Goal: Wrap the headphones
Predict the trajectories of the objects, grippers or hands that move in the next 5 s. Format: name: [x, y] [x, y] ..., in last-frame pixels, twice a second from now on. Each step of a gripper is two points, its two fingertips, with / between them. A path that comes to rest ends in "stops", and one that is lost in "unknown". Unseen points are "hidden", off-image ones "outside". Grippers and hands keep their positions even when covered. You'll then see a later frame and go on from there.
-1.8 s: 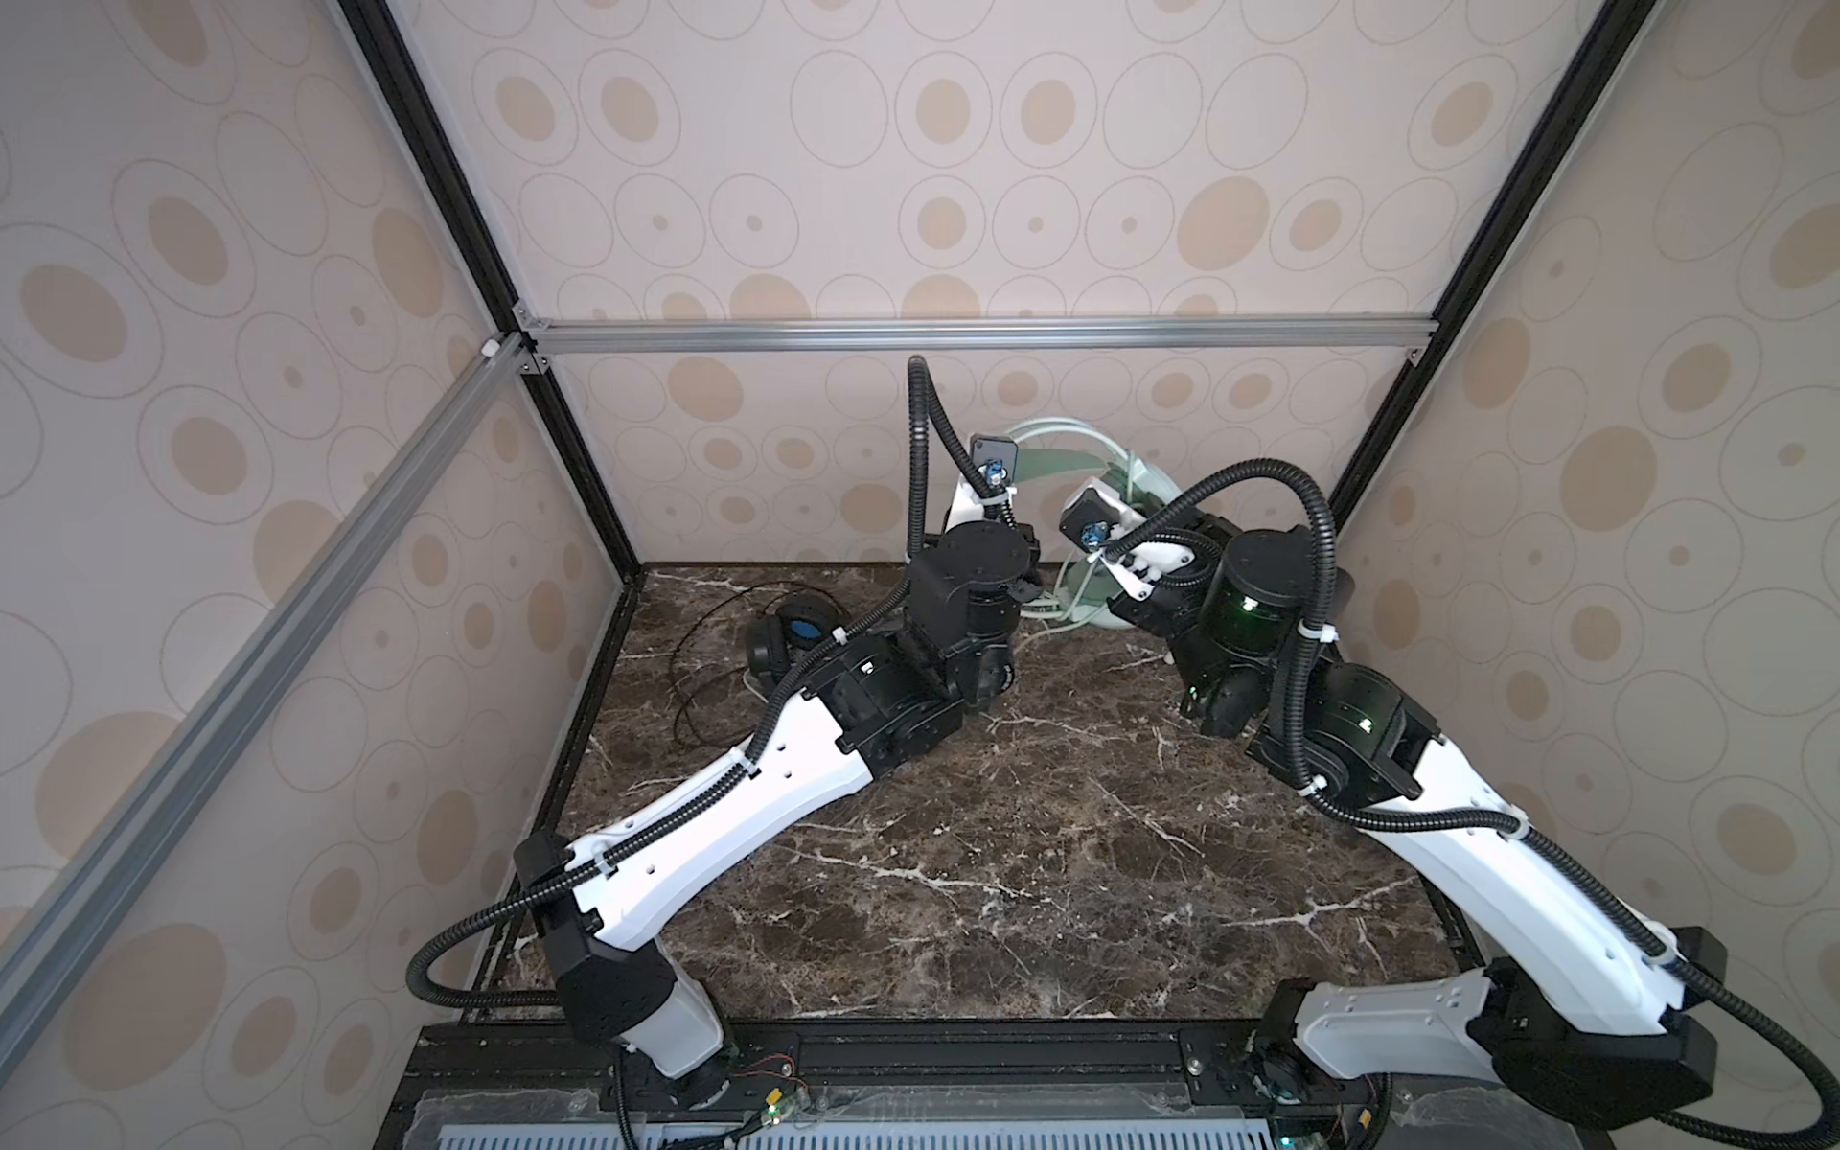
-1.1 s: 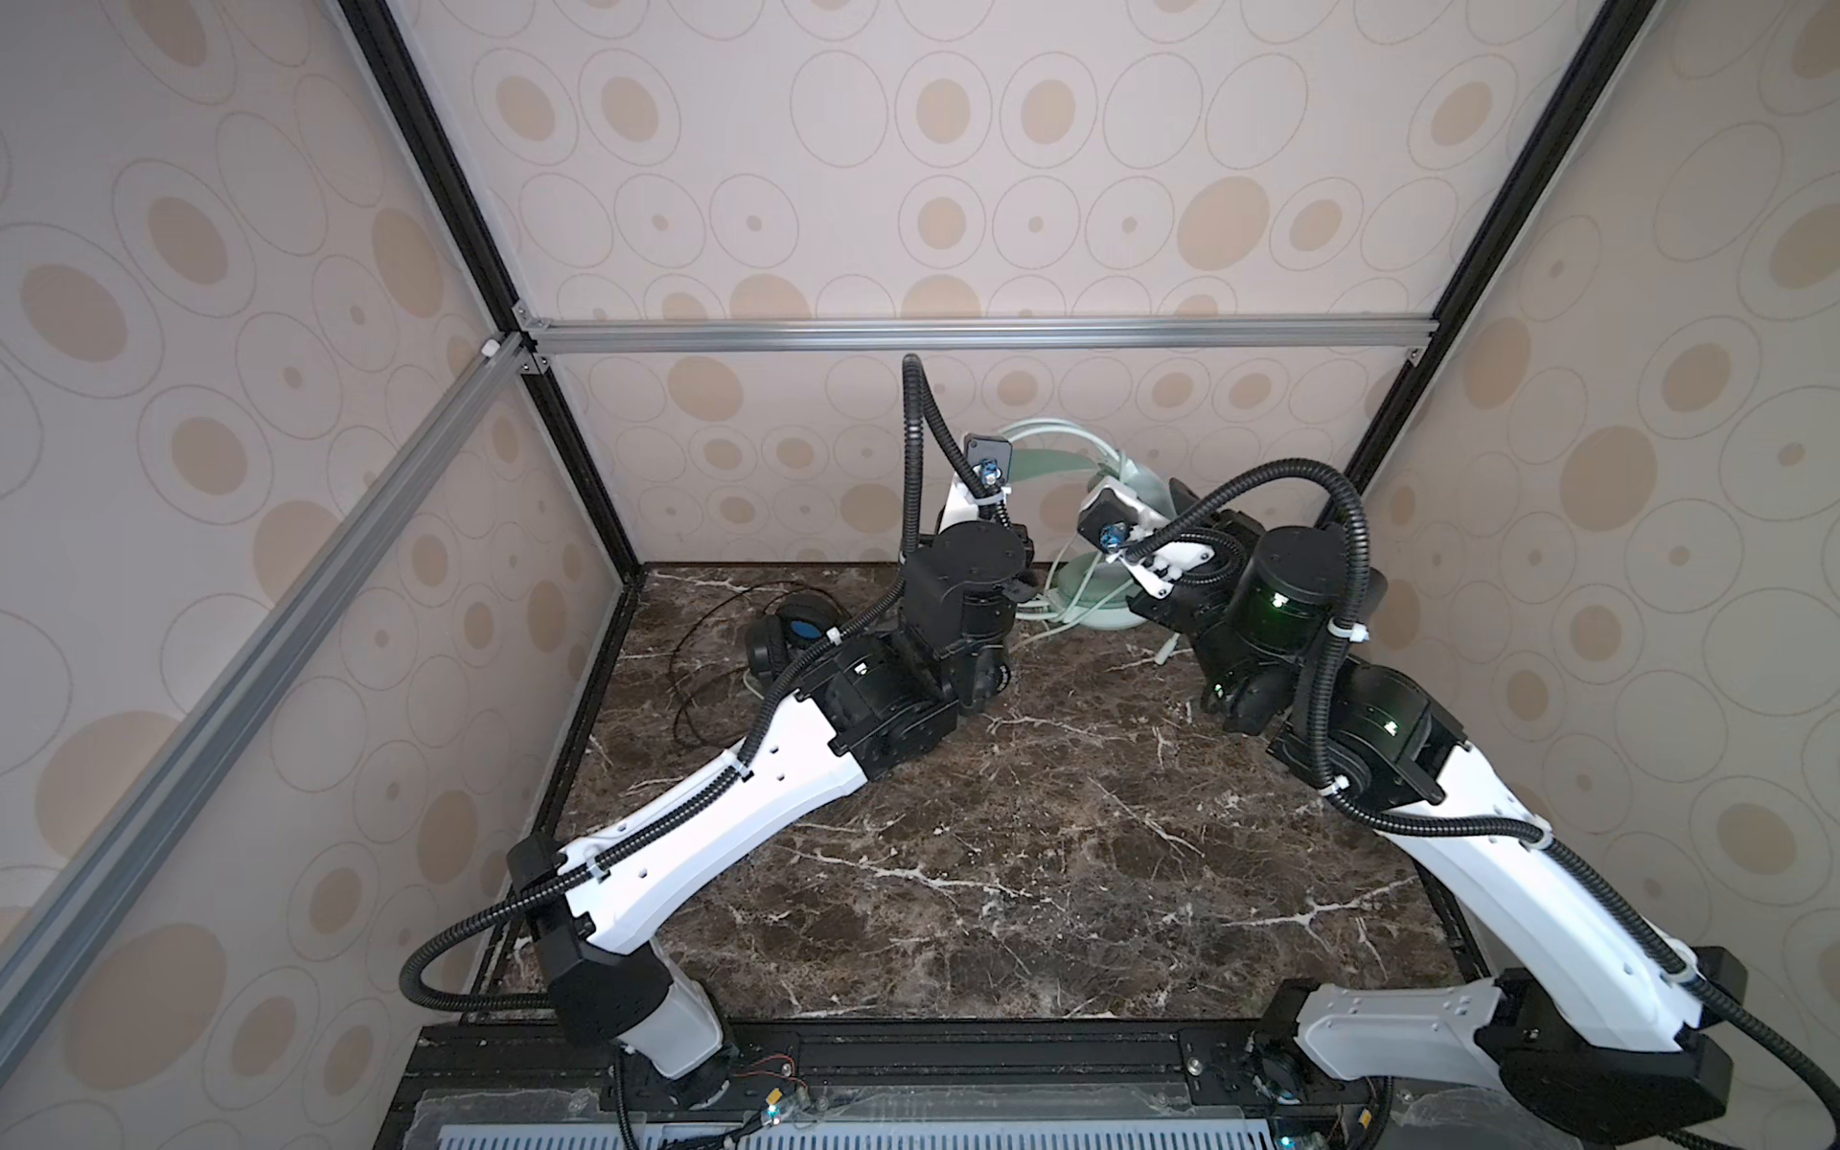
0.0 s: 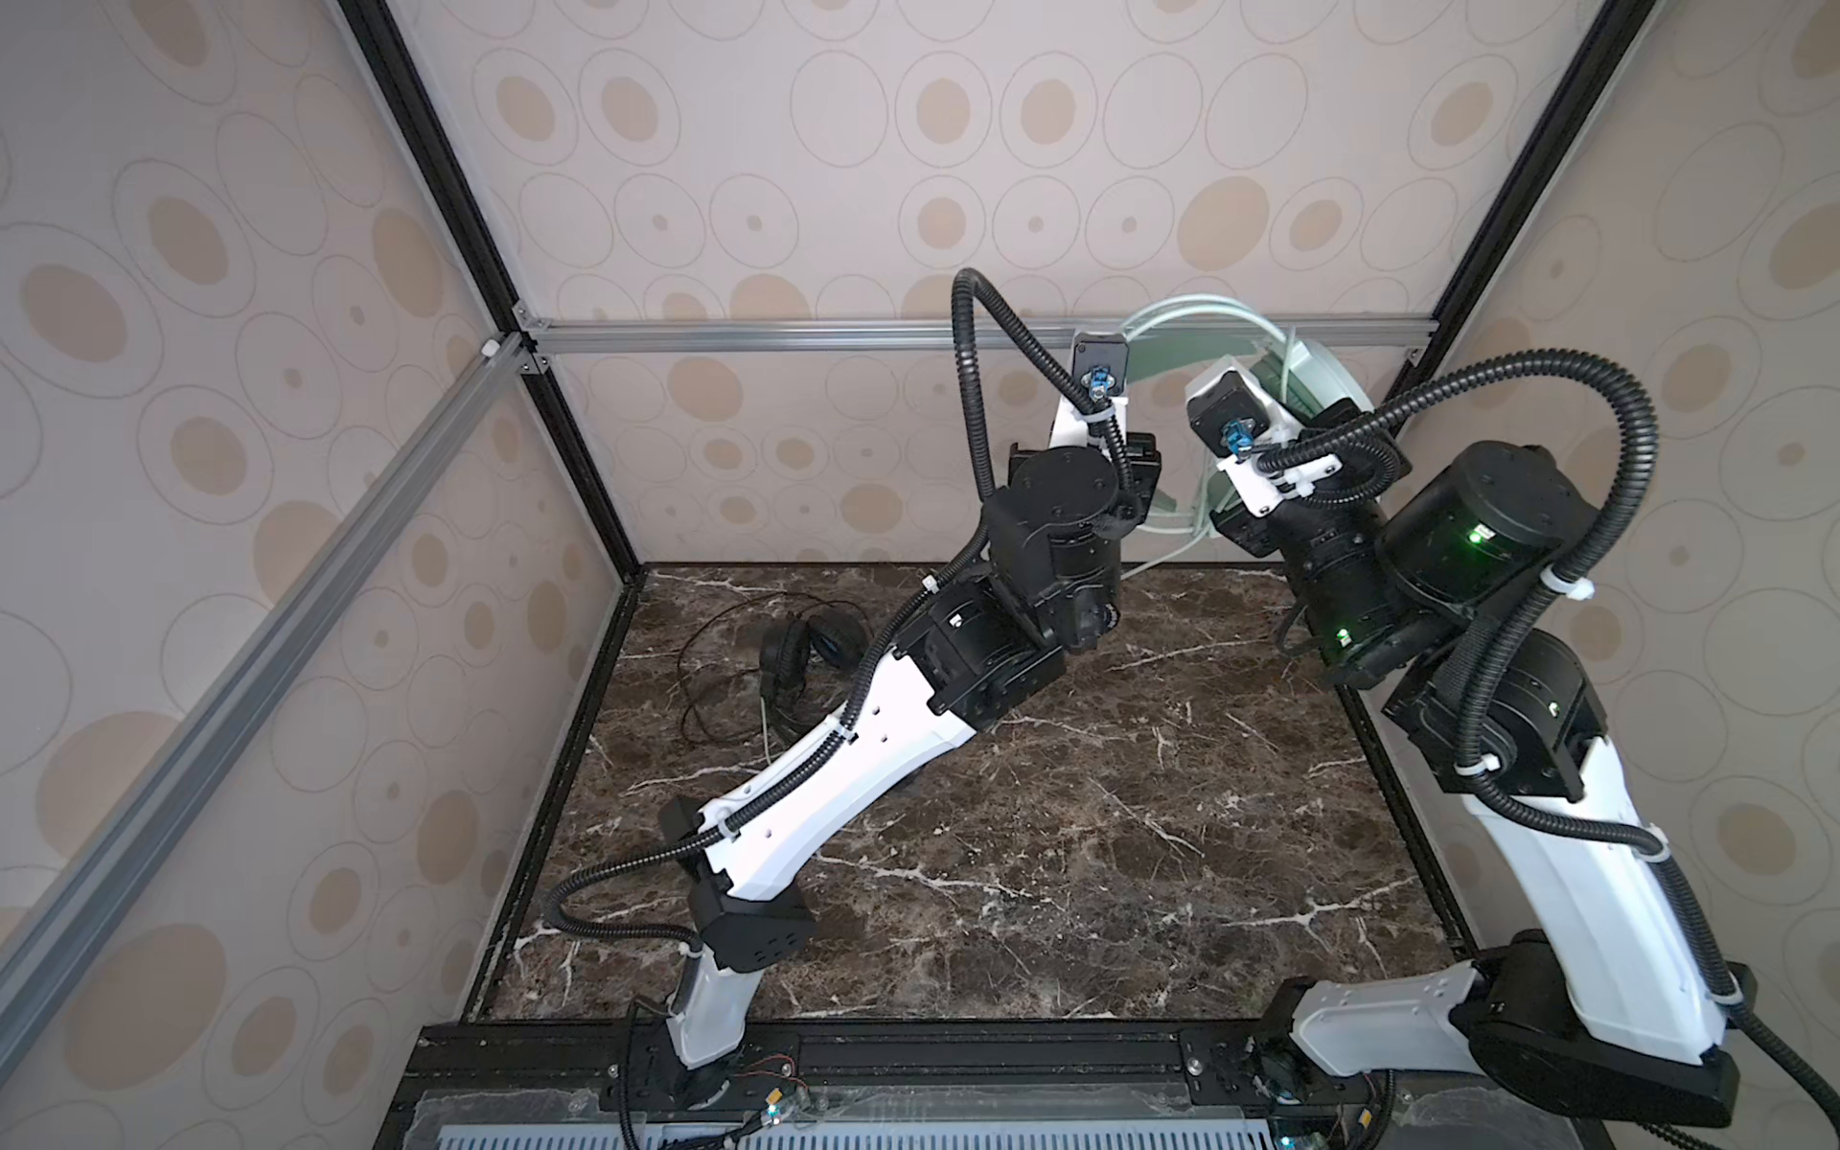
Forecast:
mint green headphones with cable: [1228, 425] [1166, 481] [1061, 515] [1046, 526] [1072, 581] [1040, 647] [1035, 671] [1029, 644] [1044, 615] [1070, 604] [1075, 589]
left gripper: [1107, 423]/[1124, 423] [1061, 472]/[1079, 472] [963, 503]/[980, 503] [964, 518]/[981, 519] [1012, 563]/[1026, 569] [976, 615]/[991, 622] [954, 630]/[967, 641] [926, 604]/[934, 618] [937, 575]/[943, 592] [957, 558]/[960, 578] [963, 546]/[966, 566]
right gripper: [1187, 512]/[1193, 503] [1174, 570]/[1180, 561] [1150, 615]/[1156, 607] [1150, 659]/[1155, 650] [1133, 661]/[1139, 653] [1109, 665]/[1114, 656] [1131, 659]/[1137, 650] [1190, 653]/[1199, 644] [1130, 736]/[1136, 727] [1095, 724]/[1101, 716] [1078, 713]/[1084, 704]

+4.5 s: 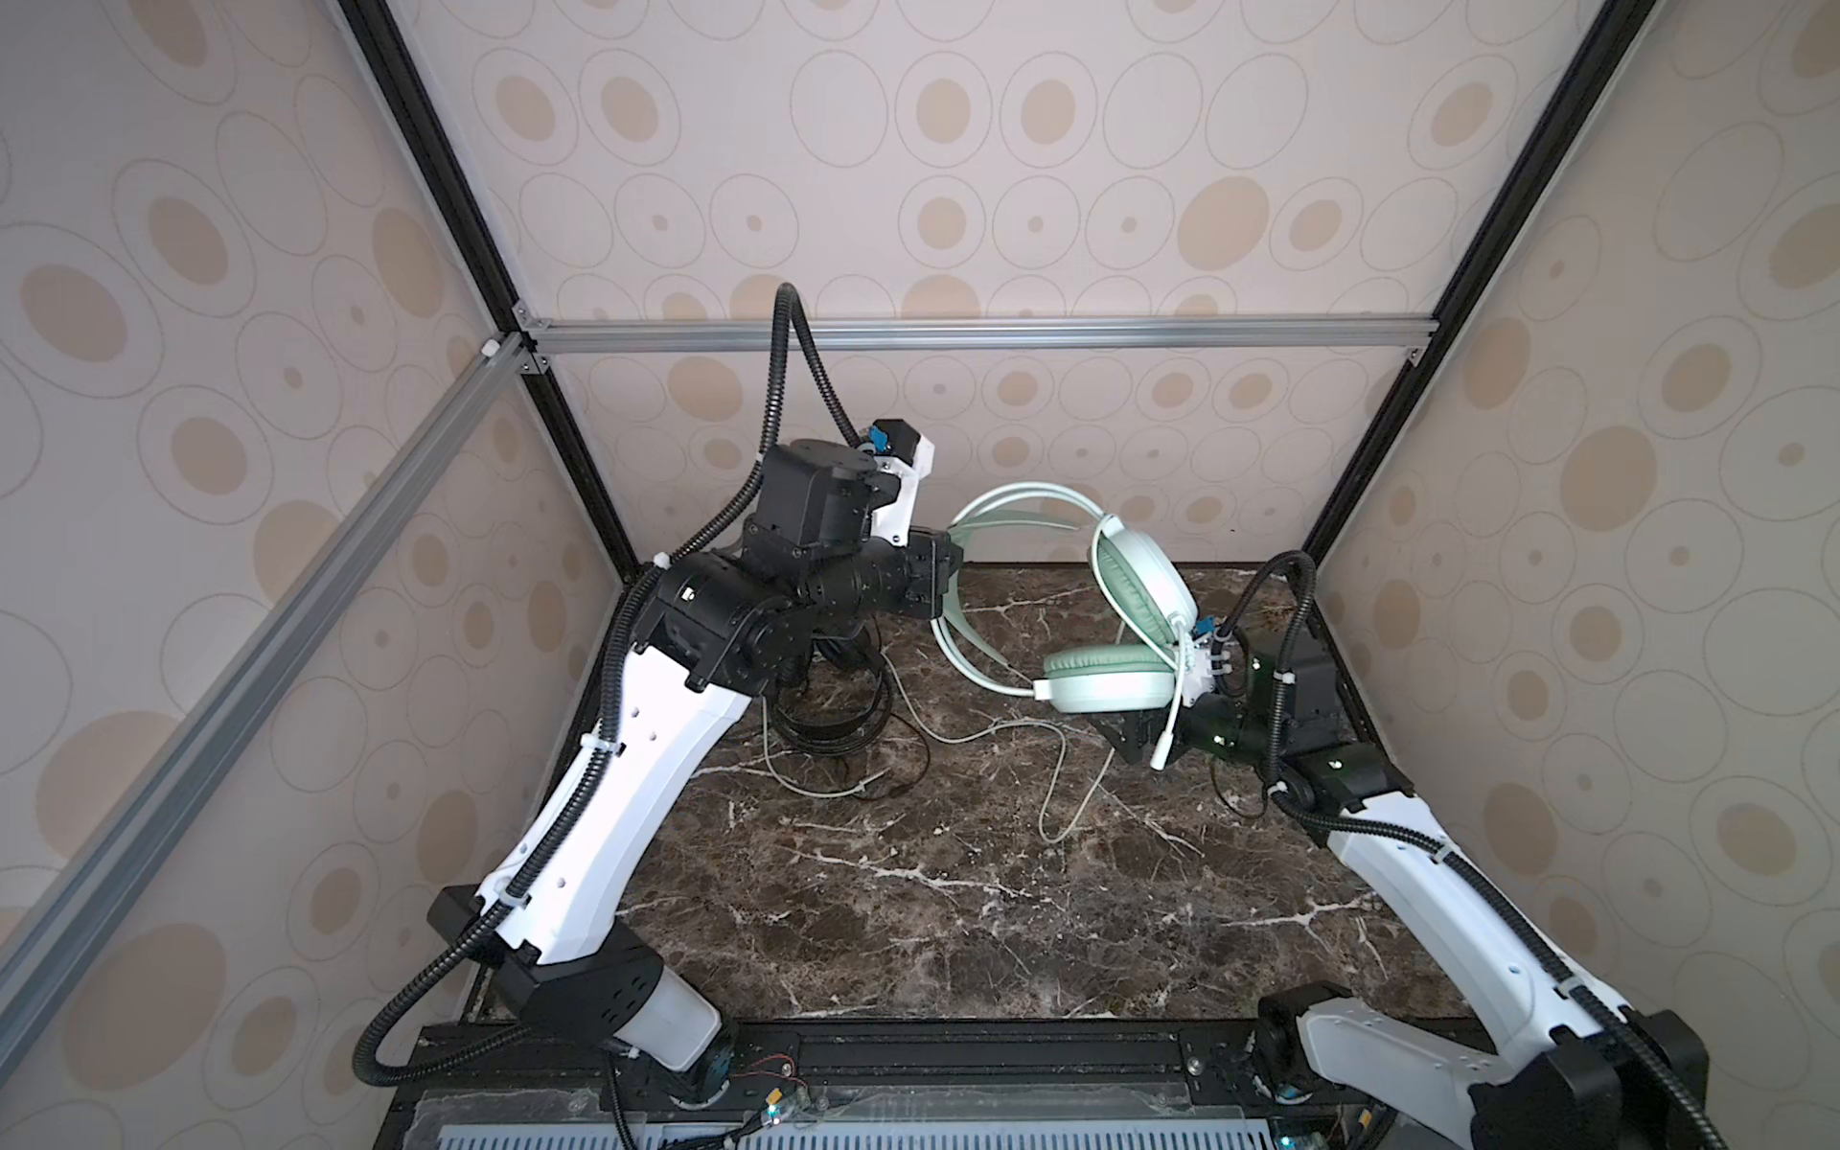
mint green headphones with cable: [1070, 604] [1075, 589] [1081, 586] [1064, 556] [1050, 538] [1064, 556] [1064, 594] [1064, 644] [1053, 636] [1069, 648] [1084, 661]
left gripper: [957, 558]/[960, 578] [963, 546]/[966, 566] [969, 546]/[972, 566] [948, 539]/[954, 554] [933, 545]/[944, 556] [952, 567]/[964, 575] [966, 590]/[984, 596] [983, 638]/[1000, 644] [981, 635]/[998, 640] [993, 639]/[1011, 645] [1006, 644]/[1024, 650]

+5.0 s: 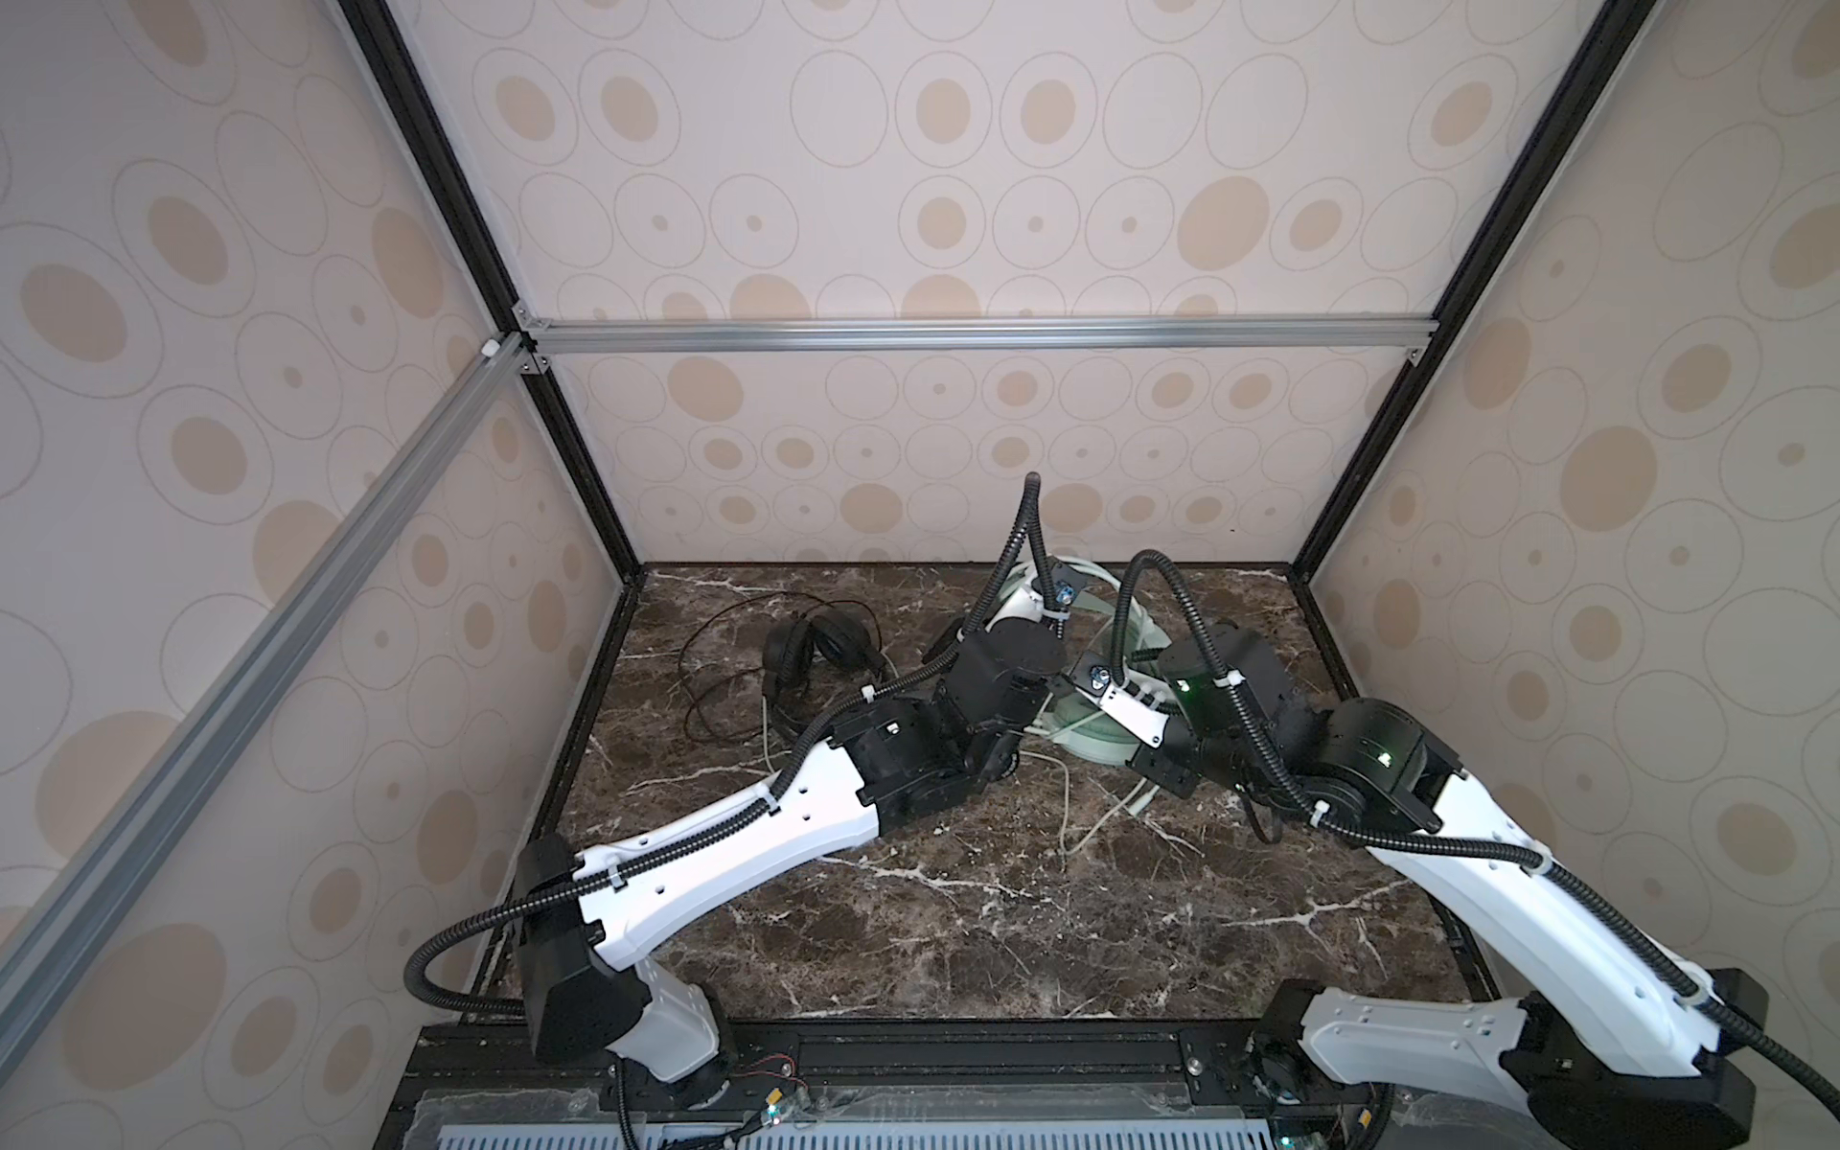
mint green headphones with cable: [1084, 661] [1050, 637] [1032, 621] [1032, 622] [1034, 625] [1056, 642] [1073, 656] [1042, 757] [1039, 802] [1069, 754] [1083, 699]
left gripper: [1006, 644]/[1024, 650] [984, 635]/[1001, 640] [967, 630]/[984, 635] [964, 630]/[982, 636] [962, 632]/[979, 638] [989, 633]/[1006, 639] [991, 643]/[1008, 649] [977, 715]/[992, 723] [965, 748]/[979, 756] [967, 698]/[975, 712] [969, 626]/[973, 645]
right gripper: [1098, 742]/[1107, 733] [1091, 723]/[1099, 716] [1087, 710]/[1095, 705] [1088, 710]/[1097, 704] [1092, 711]/[1101, 705] [1090, 727]/[1098, 718] [1090, 721]/[1099, 713] [1098, 715]/[1107, 706] [1114, 713]/[1123, 704] [1161, 713]/[1168, 704] [1175, 730]/[1181, 722]

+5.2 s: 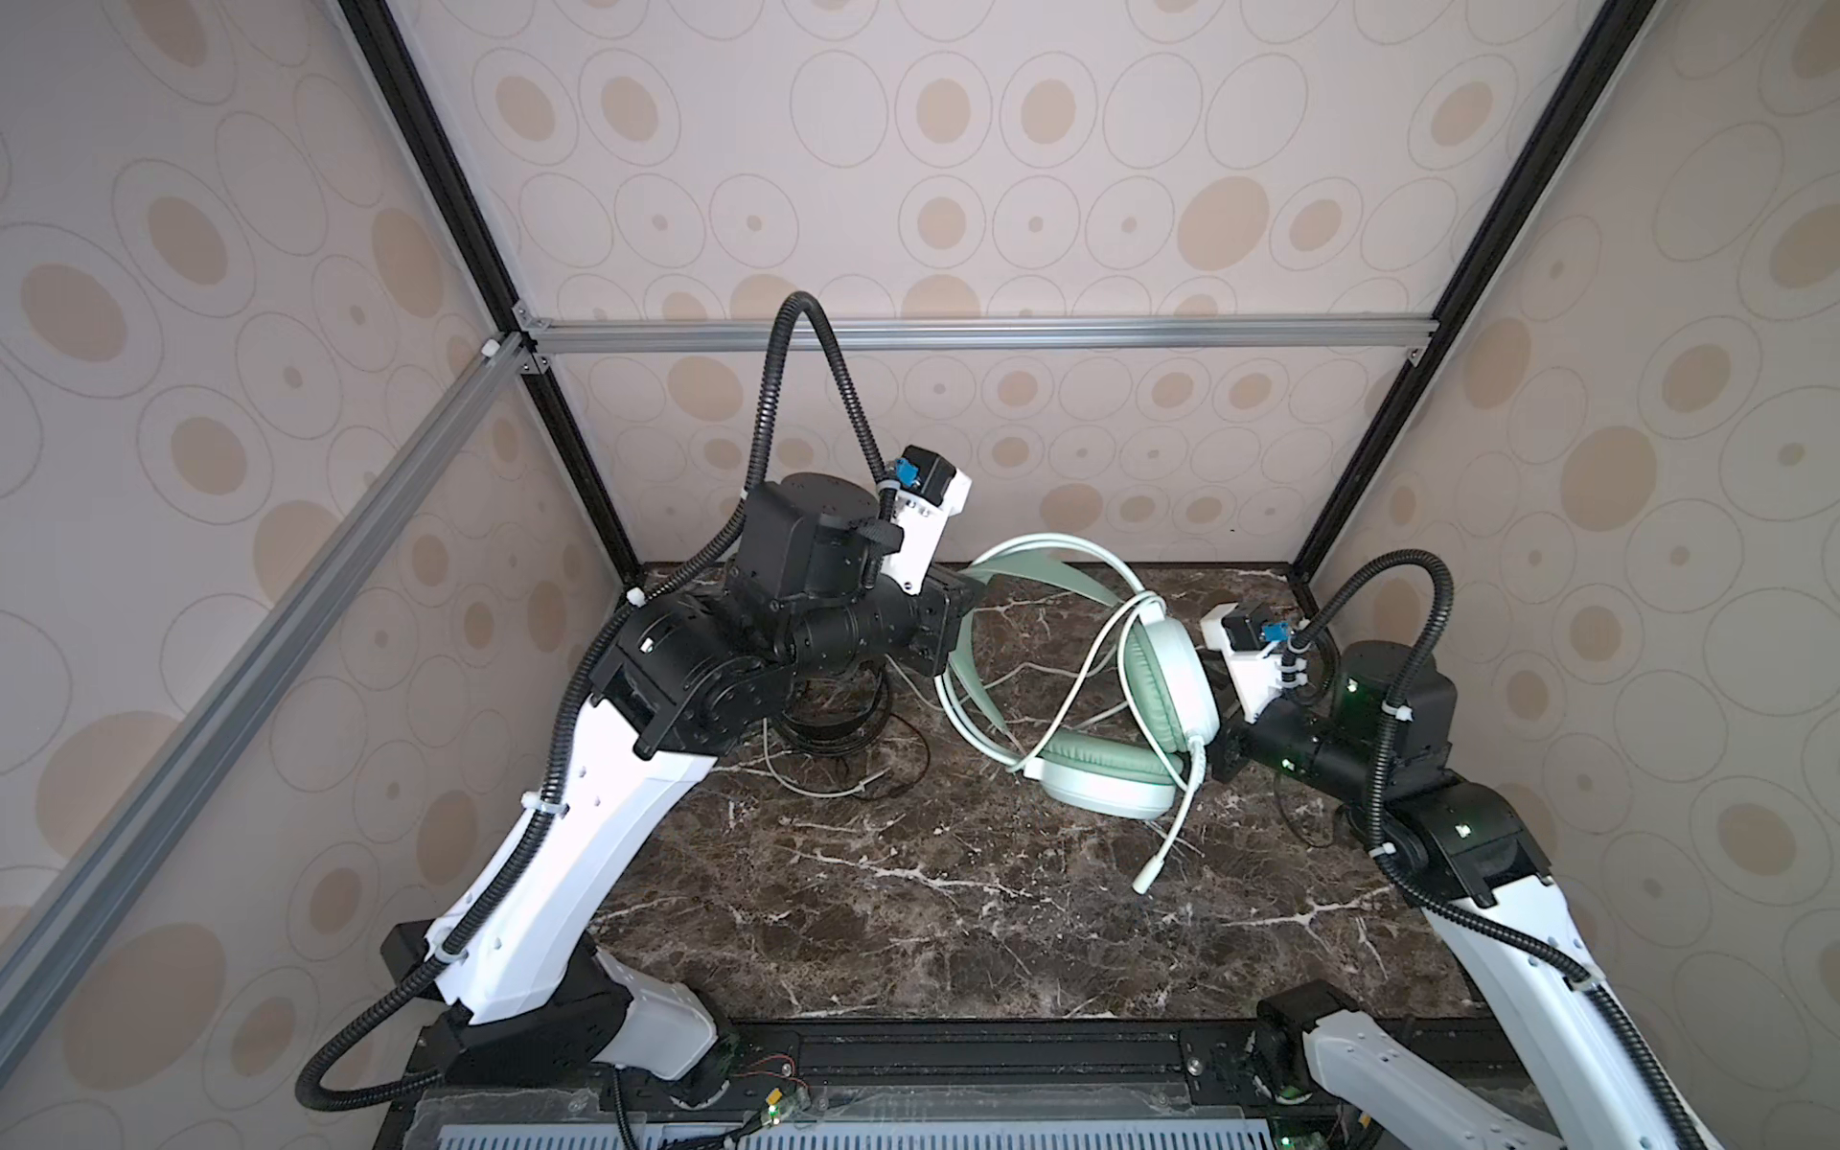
mint green headphones with cable: [1084, 681] [1096, 667] [1120, 645] [1126, 634] [1121, 615] [1123, 585] [1133, 563] [1133, 550] [1121, 528] [1090, 493] [1045, 482]
black and blue headphones: [822, 670] [822, 670] [822, 670] [822, 670] [842, 684] [886, 716] stops
left gripper: [969, 601]/[972, 621] [984, 583]/[983, 603] [1007, 559]/[1004, 580] [1010, 553]/[1007, 573] [1003, 549]/[1000, 569] [1005, 532]/[1000, 552] [1014, 517]/[1008, 537] [1013, 508]/[1008, 529] [1003, 497]/[1000, 516] [972, 489]/[976, 504] [930, 498]/[942, 509]
right gripper: [1173, 739]/[1179, 730] [1102, 678]/[1107, 669] [1009, 630]/[1012, 619] [987, 596]/[990, 584] [1040, 592]/[1044, 581] [1183, 604]/[1189, 596] [1237, 630]/[1243, 621] [1268, 654]/[1275, 646] [1242, 678]/[1251, 670] [1166, 716]/[1175, 707] [1114, 739]/[1123, 732]

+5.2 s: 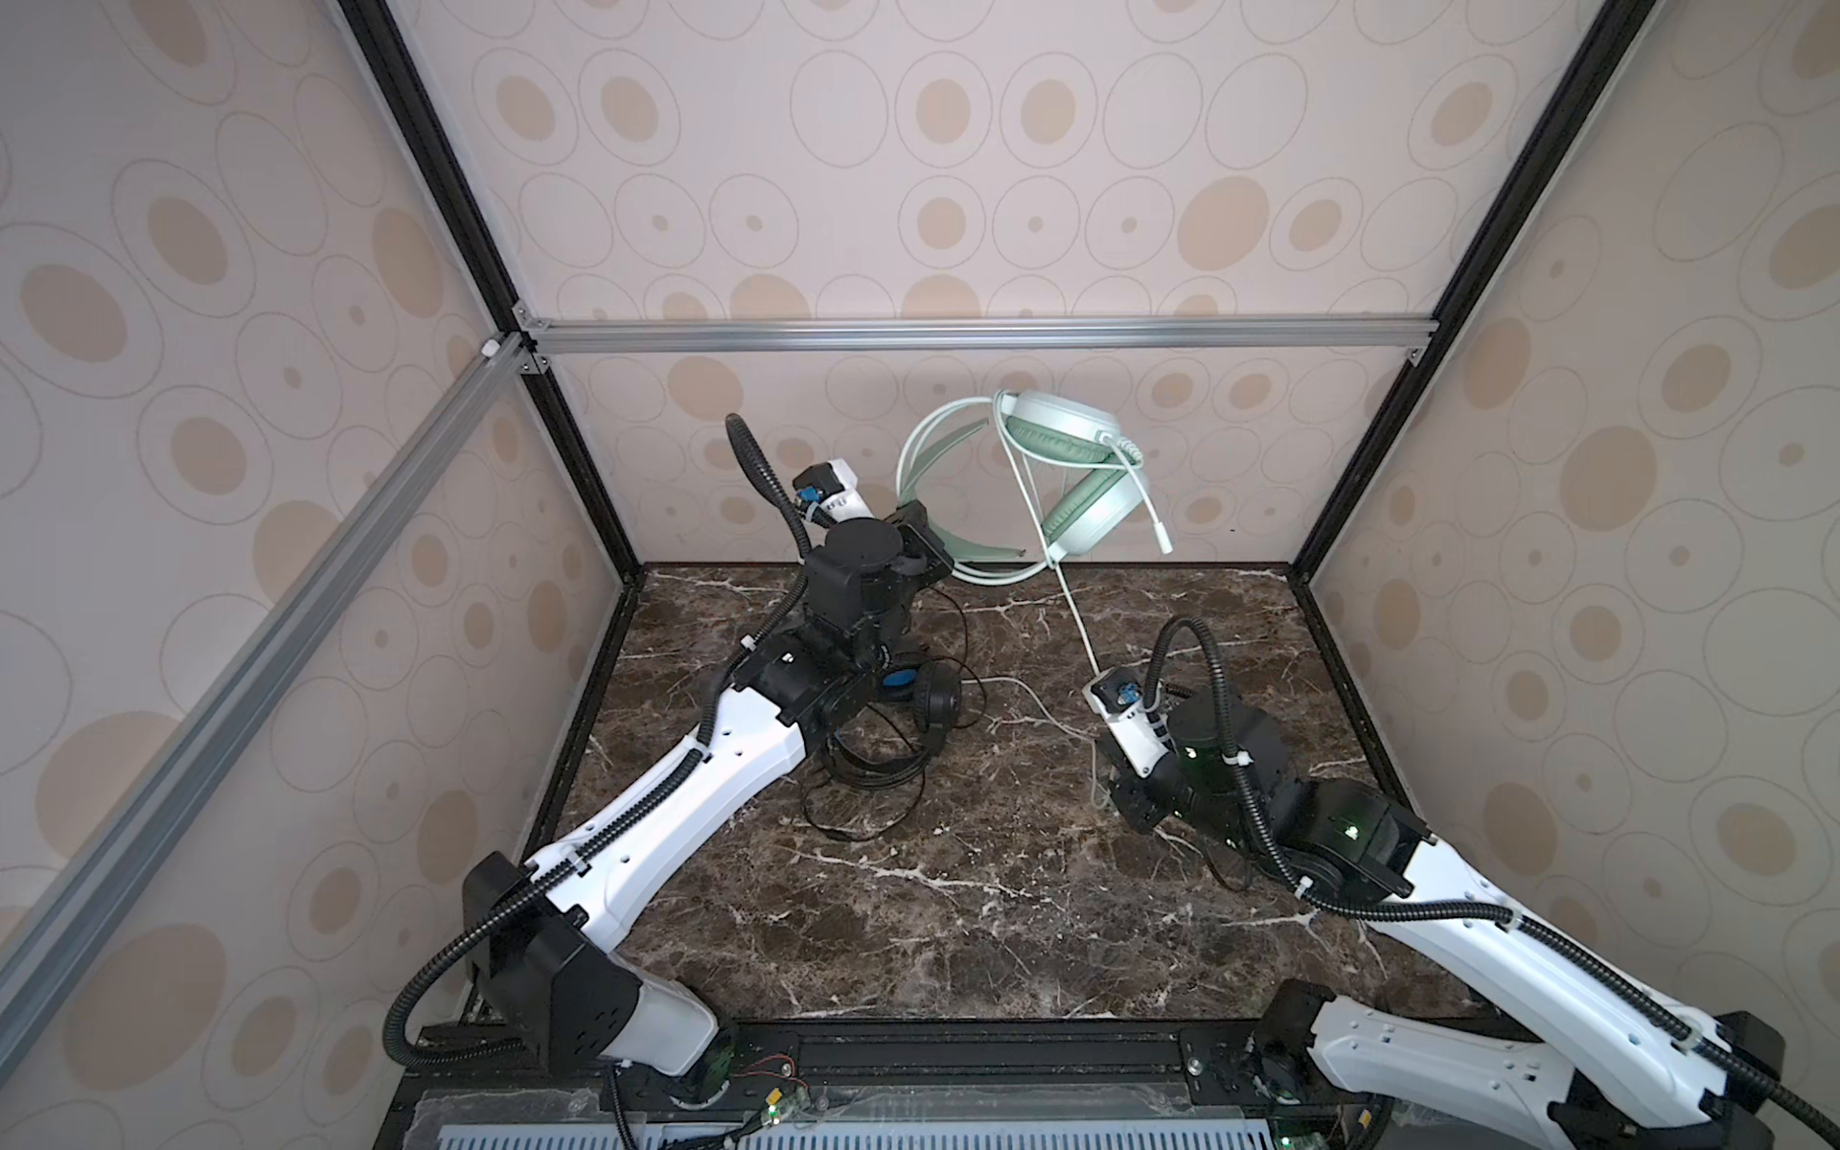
mint green headphones with cable: [1024, 489] [1052, 586] [1029, 658] [1026, 723] [1022, 750] [1024, 716] [1034, 673] [1048, 643] [1064, 622] [1074, 580] [1049, 542]
left gripper: [911, 509]/[926, 517] [957, 578]/[975, 584] [960, 638]/[977, 644] [958, 690]/[974, 698] [950, 711]/[964, 721] [938, 674]/[948, 687] [931, 620]/[938, 636] [940, 576]/[943, 594] [957, 542]/[957, 562] [960, 517]/[958, 537] [926, 520]/[930, 537]
right gripper: [1095, 745]/[1104, 739] [1078, 745]/[1087, 736] [1072, 747]/[1081, 739] [1094, 724]/[1103, 716] [1122, 733]/[1135, 720] [1142, 775]/[1161, 755] [1135, 794]/[1153, 772] [1112, 784]/[1128, 762] [1077, 755]/[1091, 735] [1060, 738]/[1075, 723] [1091, 753]/[1099, 745]

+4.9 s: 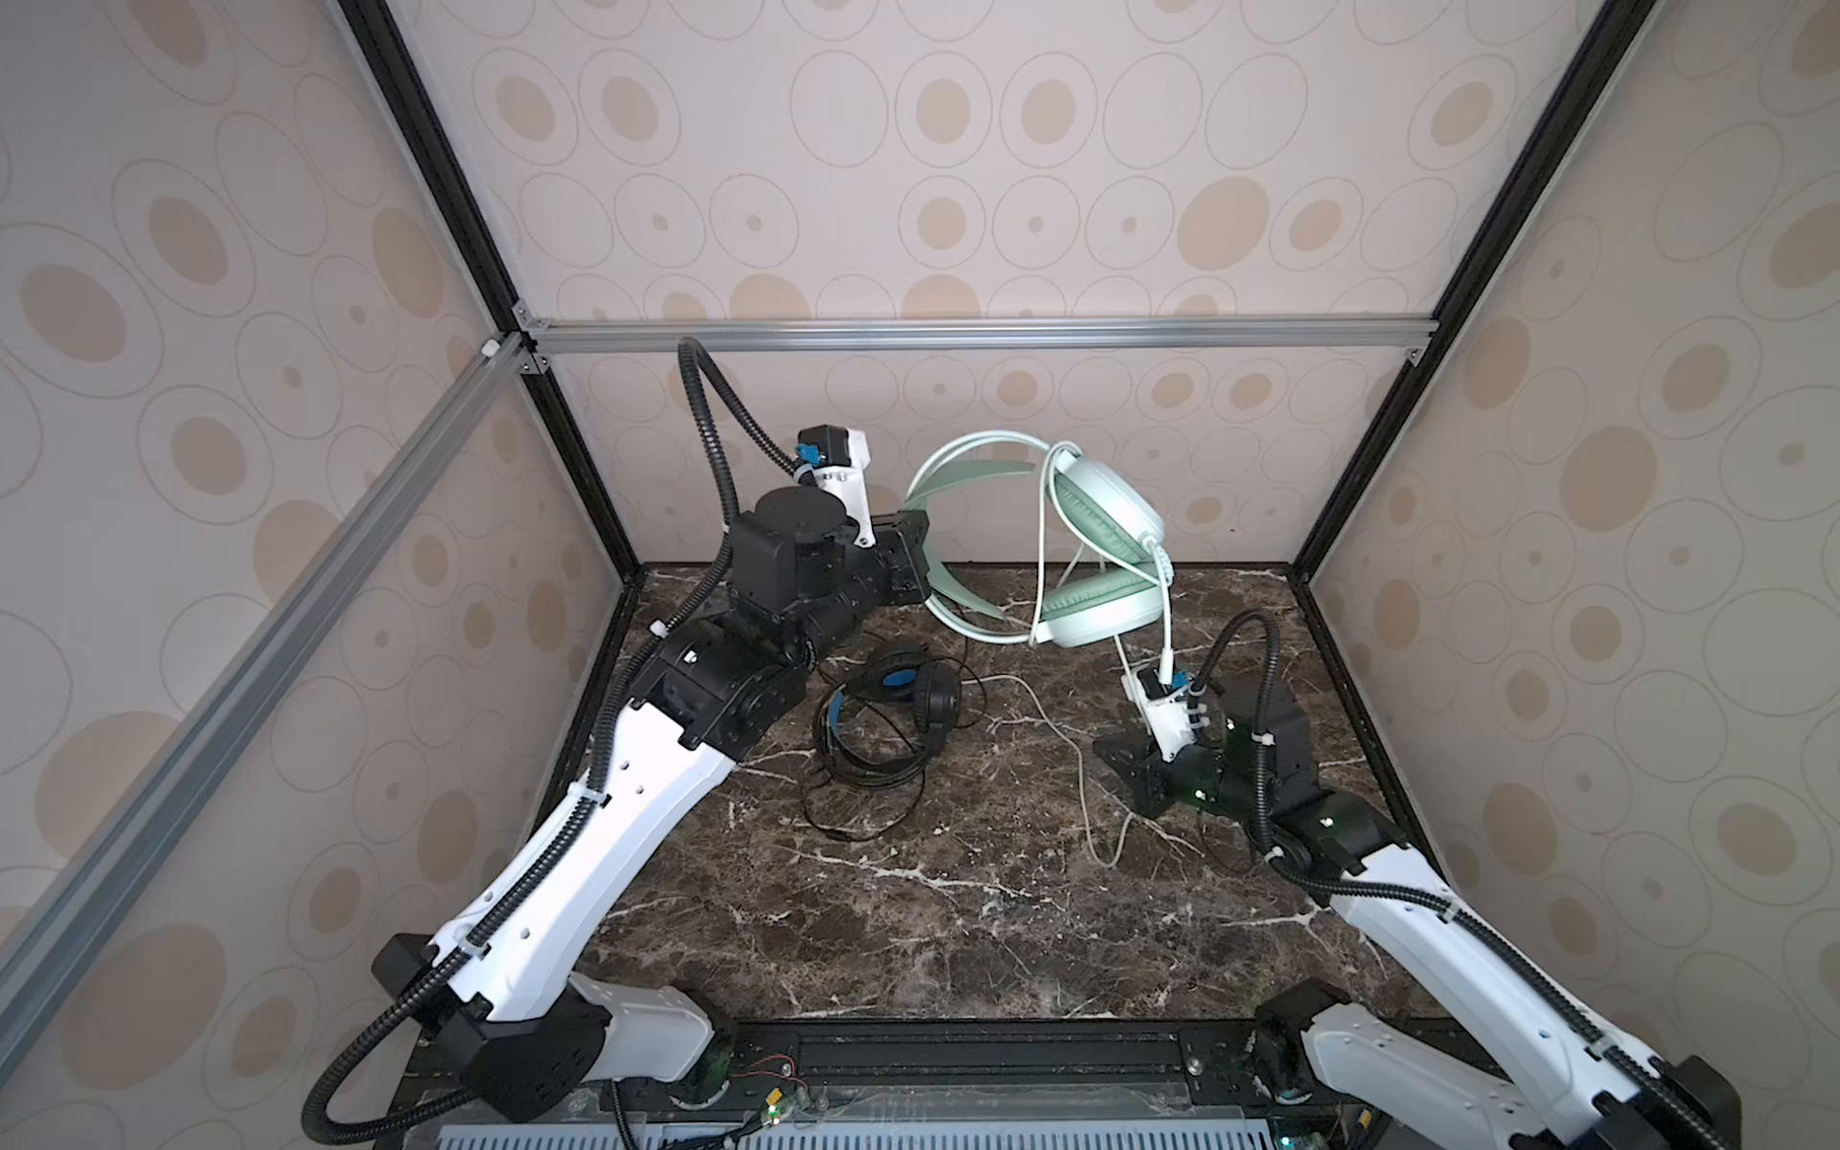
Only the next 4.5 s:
mint green headphones with cable: [1046, 540] [1058, 546] [1062, 550] [1065, 553] [1067, 567] [1061, 584] [1055, 606] [1049, 634] [1043, 662] [1039, 695]
left gripper: [923, 517]/[926, 535] [940, 532]/[949, 546] [948, 545]/[958, 557] [957, 558]/[968, 568] [962, 565]/[977, 572] [963, 573]/[980, 579] [963, 591]/[980, 597] [963, 612]/[979, 619] [963, 633]/[978, 641] [961, 657]/[976, 665]
right gripper: [1090, 747]/[1098, 739] [1095, 776]/[1104, 768] [1093, 781]/[1102, 772] [1091, 786]/[1099, 777] [1091, 764]/[1100, 755] [1093, 734]/[1101, 725] [1078, 724]/[1087, 715] [1054, 723]/[1063, 714] [1030, 722]/[1039, 713] [1059, 685]/[1067, 677]

